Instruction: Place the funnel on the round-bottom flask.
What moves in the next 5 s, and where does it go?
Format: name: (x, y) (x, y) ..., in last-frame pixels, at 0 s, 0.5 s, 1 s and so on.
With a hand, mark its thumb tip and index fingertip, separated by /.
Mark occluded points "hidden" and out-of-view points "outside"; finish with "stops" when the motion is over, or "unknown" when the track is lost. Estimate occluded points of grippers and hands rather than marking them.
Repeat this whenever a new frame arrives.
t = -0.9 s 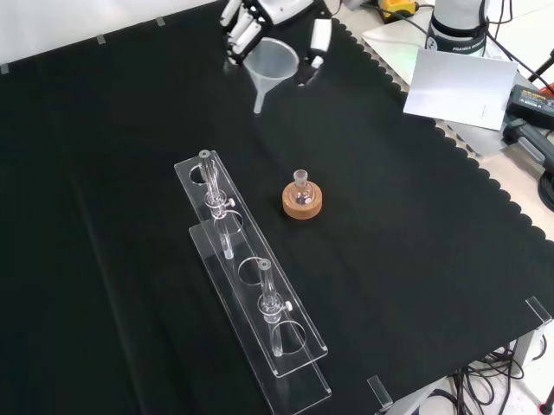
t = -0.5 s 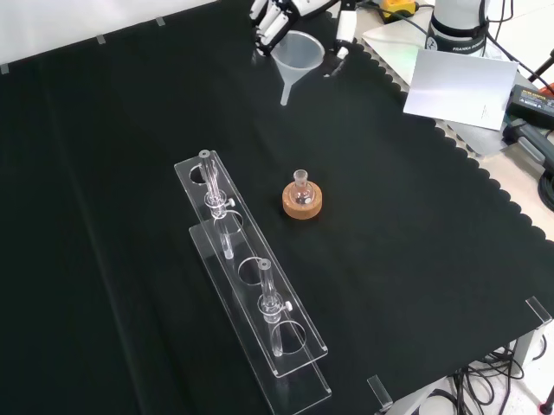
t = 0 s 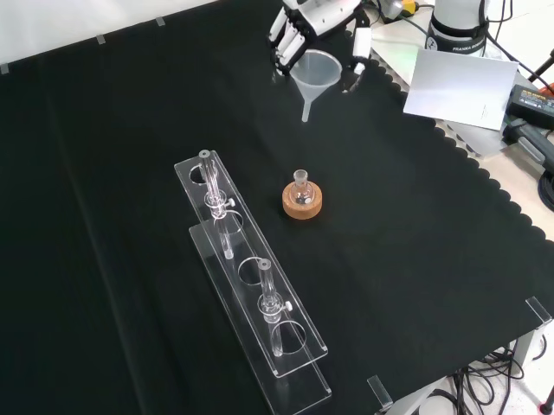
translucent plastic funnel: (315, 77) (319, 104) (313, 121) (309, 130) (307, 133) (305, 136) (305, 143) (306, 149) (305, 153) stops
white five-fingered robot hand: (345, 91)/(274, 80) (348, 117)/(280, 111) (342, 134)/(276, 129) (338, 142)/(272, 139) (336, 145)/(270, 143) (334, 147)/(269, 146) (334, 154)/(271, 154) (334, 160)/(272, 162) (333, 164)/(271, 165) stops

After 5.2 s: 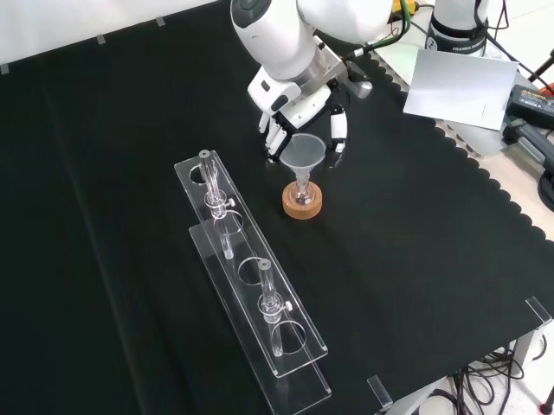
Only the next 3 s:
white five-fingered robot hand: (331, 167)/(268, 168) (332, 165)/(270, 168) (336, 164)/(272, 170) (340, 164)/(269, 170) (344, 160)/(264, 165) (342, 147)/(258, 147) (335, 133)/(253, 131)

